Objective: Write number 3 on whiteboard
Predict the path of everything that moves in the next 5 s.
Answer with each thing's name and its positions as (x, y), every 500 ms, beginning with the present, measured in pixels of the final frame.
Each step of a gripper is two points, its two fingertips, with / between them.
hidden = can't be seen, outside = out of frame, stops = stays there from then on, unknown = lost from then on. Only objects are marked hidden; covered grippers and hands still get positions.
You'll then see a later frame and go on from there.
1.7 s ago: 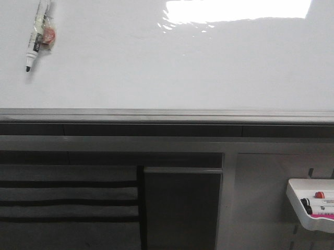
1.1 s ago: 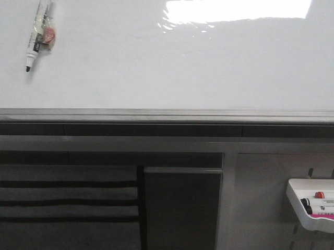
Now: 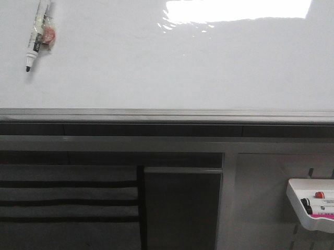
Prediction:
white marker with taped red magnet: (40, 30) (40, 30) (40, 30) (40, 30) (40, 30) (40, 30) (40, 30) (44, 37) (47, 44) (89, 45) (101, 43)
left gripper: outside outside outside outside outside outside (52, 54)/(53, 35) (45, 63)/(44, 45) (39, 71)/(36, 55) (66, 81)/(62, 56) (77, 79)/(76, 50)
right gripper: outside outside outside outside outside outside outside outside outside (237, 29)/(257, 39) (175, 28)/(195, 34)

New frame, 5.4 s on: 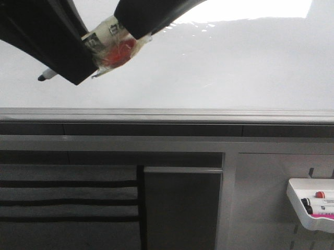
white marker with taped red magnet: (110, 41) (157, 31) (204, 21) (251, 11) (229, 24) (208, 36) (186, 48) (176, 62) (180, 23) (216, 19) (199, 9)
left gripper: (87, 77)/(87, 46) (59, 59)/(58, 35) (31, 41)/(29, 25) (3, 23)/(0, 15) (3, 23)/(0, 14) (3, 22)/(0, 14) (3, 22)/(0, 14) (3, 22)/(0, 14) (3, 22)/(0, 14) (18, 35)/(19, 11) (122, 35)/(126, 8)
right gripper: (125, 27)/(146, 30) (173, 20)/(191, 23) (221, 14)/(237, 16) (268, 7)/(282, 9) (242, 18)/(255, 20) (215, 30)/(228, 32) (189, 41)/(201, 43) (180, 54)/(192, 56) (194, 8)/(208, 14) (249, 7)/(257, 5) (230, 0)/(242, 0)

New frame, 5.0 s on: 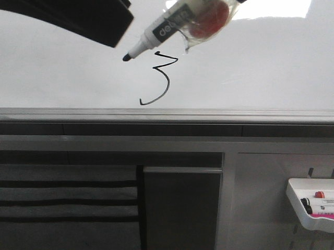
white marker with taped red magnet: (199, 9) (193, 6) (187, 4) (140, 9) (83, 17) (27, 25) (10, 30) (8, 46) stops
left gripper: (122, 35)/(126, 8) (140, 37)/(140, 11) (158, 39)/(154, 14) (122, 42)/(115, 17) (73, 45)/(63, 19) (23, 48)/(11, 22) (8, 54)/(8, 20) (19, 68)/(16, 34) (8, 47)/(0, 21) outside outside

